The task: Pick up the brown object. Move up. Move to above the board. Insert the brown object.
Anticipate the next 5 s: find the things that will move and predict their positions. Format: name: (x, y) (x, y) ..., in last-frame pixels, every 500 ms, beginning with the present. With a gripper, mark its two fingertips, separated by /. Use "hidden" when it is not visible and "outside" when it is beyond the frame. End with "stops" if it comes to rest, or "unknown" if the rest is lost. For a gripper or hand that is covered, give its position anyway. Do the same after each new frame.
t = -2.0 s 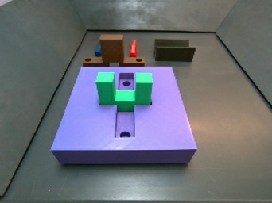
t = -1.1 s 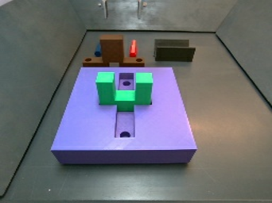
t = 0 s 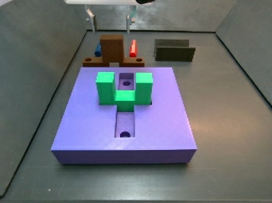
brown T-shaped block: (113, 53) (113, 53) (113, 53) (113, 53) (113, 53) (111, 53) (109, 52) (110, 51) (110, 53) (111, 42) (107, 12)
gripper: (127, 32)/(96, 32) (126, 36)/(95, 36) (125, 40)/(95, 40) (125, 46)/(96, 45) (124, 49)/(95, 48) (122, 49)/(94, 48) (114, 49)/(101, 48) (116, 48)/(103, 47) (116, 49)/(103, 48) (117, 36)/(103, 36) outside

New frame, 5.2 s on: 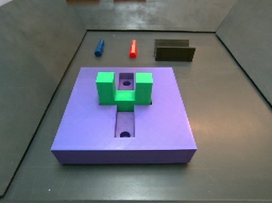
brown T-shaped block: (106, 0) hidden hidden hidden (131, 0) (127, 8) (124, 35) (123, 54) (123, 68) (123, 82) (125, 90)
gripper: outside outside outside outside outside outside (122, 11)/(122, 3) (121, 27)/(122, 18) (126, 64)/(126, 53) (123, 70)/(124, 59) (124, 78)/(124, 66)

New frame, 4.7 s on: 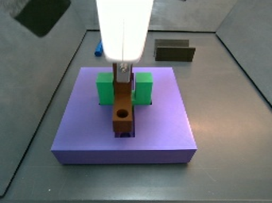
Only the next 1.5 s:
brown T-shaped block: (123, 88) (125, 92) (125, 97) (125, 102)
gripper: (123, 75)/(123, 64) (127, 79)/(127, 68) (126, 84)/(128, 73) (125, 89)/(127, 77)

